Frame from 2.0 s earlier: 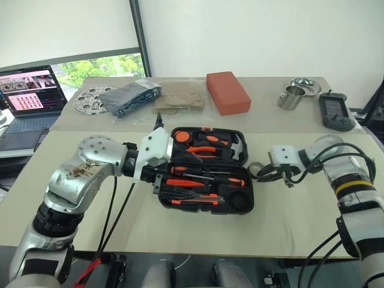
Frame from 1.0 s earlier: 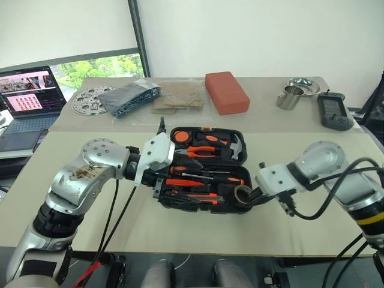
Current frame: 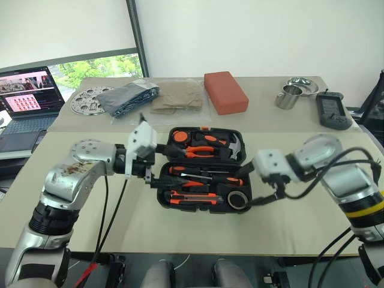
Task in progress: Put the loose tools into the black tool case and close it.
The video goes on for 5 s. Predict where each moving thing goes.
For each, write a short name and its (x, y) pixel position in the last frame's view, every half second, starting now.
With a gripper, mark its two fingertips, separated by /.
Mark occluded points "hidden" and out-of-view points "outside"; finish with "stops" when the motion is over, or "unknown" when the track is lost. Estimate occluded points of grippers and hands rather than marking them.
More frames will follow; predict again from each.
black tape roll: (238, 200) (238, 201) (238, 201) (237, 201) (237, 199) (234, 194) (232, 190) (229, 187) (220, 187) (213, 188) hidden
black tool case with orange latch: (205, 171) (205, 170) (205, 170) (203, 170) (203, 169) (202, 162) (202, 156) (198, 155) (189, 164) (181, 172) (183, 174)
left gripper: (187, 154)/(189, 182) (166, 138)/(166, 140) (169, 137)/(169, 138) (175, 138)/(175, 140) (182, 145)/(182, 146) (174, 141)/(174, 143) (167, 138)/(167, 140) (159, 140)/(159, 142) (148, 148)/(148, 152) (138, 154)/(138, 160) (134, 153)/(135, 165)
right gripper: (234, 176)/(245, 204) (246, 145)/(246, 146) (239, 149)/(239, 151) (240, 151)/(240, 153) (240, 150)/(240, 152) (241, 147)/(241, 149) (242, 143)/(241, 145) (244, 143)/(243, 147) (257, 151)/(252, 161) (268, 156)/(259, 171) (263, 162)/(255, 177)

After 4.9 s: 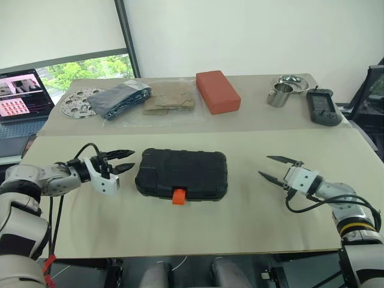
black tool case with orange latch: (182, 174) (186, 174) (197, 174) (200, 163) (199, 160) (199, 160) (198, 160) stops
left gripper: (136, 152)/(136, 164) (128, 156)/(133, 169) (149, 174)/(151, 185) (168, 186)/(168, 198) (181, 173)/(181, 185) (196, 153)/(199, 164) (197, 151)/(201, 161) stops
right gripper: (266, 156)/(258, 171) (248, 187)/(244, 202) (219, 197)/(216, 212) (238, 172)/(230, 183) (238, 169)/(228, 180) (229, 171)/(218, 181) (225, 178)/(214, 188) (217, 177)/(204, 184) (216, 176)/(205, 181) stops

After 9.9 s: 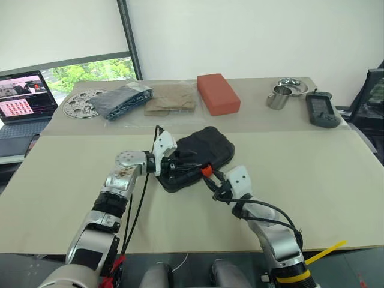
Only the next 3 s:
black tool case with orange latch: (193, 159) (190, 158) (189, 158) (189, 158) (187, 158) stops
left gripper: (197, 153)/(202, 165) (197, 153)/(202, 165) (197, 153)/(202, 165) (197, 153)/(202, 165) (181, 151)/(187, 162) (164, 150)/(173, 159) (145, 154)/(154, 161)
right gripper: (212, 170)/(202, 176) (209, 169)/(199, 173) (210, 166)/(199, 173) (216, 170)/(205, 177) (225, 168)/(215, 175) (234, 166)/(224, 173) (247, 164)/(235, 175)

